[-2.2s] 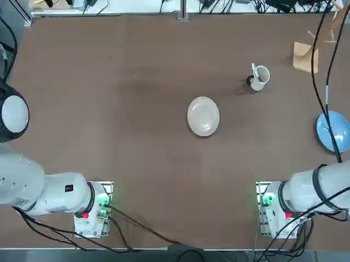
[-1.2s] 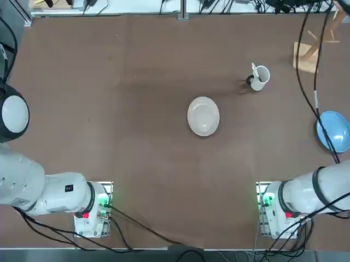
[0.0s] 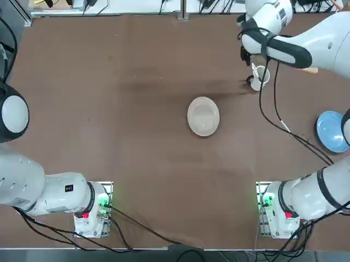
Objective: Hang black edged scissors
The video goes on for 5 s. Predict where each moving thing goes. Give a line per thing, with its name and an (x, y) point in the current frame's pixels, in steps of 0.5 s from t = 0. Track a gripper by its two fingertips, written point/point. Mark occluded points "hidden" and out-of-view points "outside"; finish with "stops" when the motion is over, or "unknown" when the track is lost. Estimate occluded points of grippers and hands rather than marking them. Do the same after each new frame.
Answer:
white-handled scissors with black blades: (256, 74) hidden hidden hidden hidden hidden hidden hidden (275, 46) (296, 36) (305, 23)
right gripper: (248, 65)/(265, 59) (247, 74)/(264, 68) (247, 79)/(263, 73) (251, 77)/(260, 73) (254, 74)/(257, 72) (254, 70)/(257, 69) (254, 67)/(257, 65) (261, 54)/(265, 53) (273, 42)/(278, 41) (295, 31)/(301, 30) (306, 16)/(312, 16)

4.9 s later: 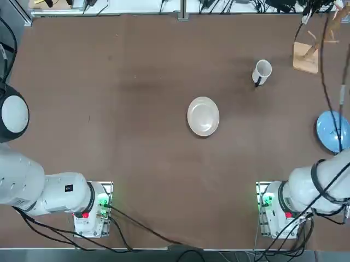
white-handled scissors with black blades: (302, 25) (311, 18) (317, 14) (319, 12) (321, 13) (322, 15) (323, 18) (326, 23) (330, 20) stops
right gripper: (304, 17)/(310, 17) (312, 12)/(319, 12) (318, 8)/(325, 9) (322, 5)/(328, 9) (325, 7)/(330, 10) (326, 8)/(331, 11) (327, 11)/(332, 14) (328, 14)/(334, 20) (329, 7)/(340, 15) (328, 2)/(343, 9) outside

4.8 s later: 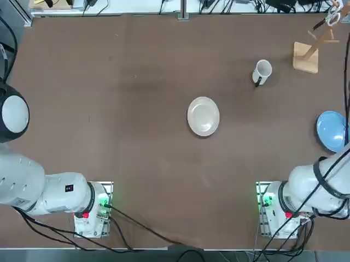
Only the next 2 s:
right gripper: outside outside (295, 12)/(317, 10) (291, 24)/(312, 22) (296, 18)/(317, 19)

